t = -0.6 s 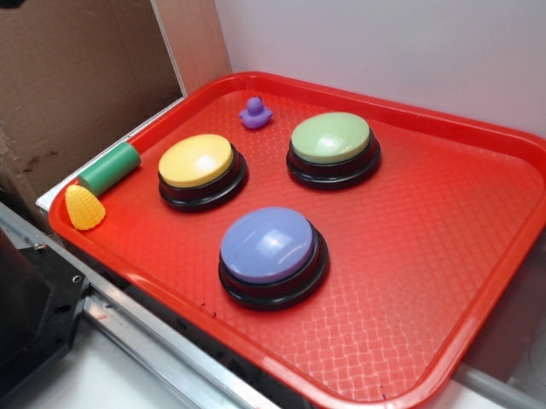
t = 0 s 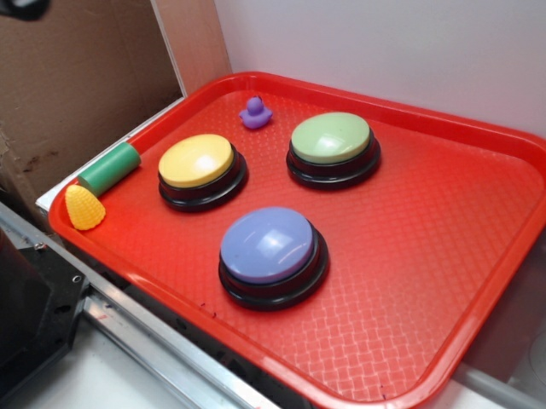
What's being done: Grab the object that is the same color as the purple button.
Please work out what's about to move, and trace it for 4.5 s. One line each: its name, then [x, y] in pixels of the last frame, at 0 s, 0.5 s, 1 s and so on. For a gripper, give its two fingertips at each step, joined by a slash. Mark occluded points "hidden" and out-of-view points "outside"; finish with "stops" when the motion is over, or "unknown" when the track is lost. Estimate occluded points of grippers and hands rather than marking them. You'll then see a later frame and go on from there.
purple rubber duck: [255, 113] [255, 113] [255, 113] [255, 113] [255, 113] [259, 112] [260, 108] [252, 98] [247, 64] [173, 62]
robot's right gripper: outside/[47, 11] [112, 49]/[169, 52] [187, 86]/[252, 78] [223, 101]/[284, 88] [237, 108]/[294, 96] [240, 122]/[294, 113] [243, 119]/[281, 112] [245, 105]/[284, 110] [234, 73]/[276, 79] [167, 75]/[209, 77]

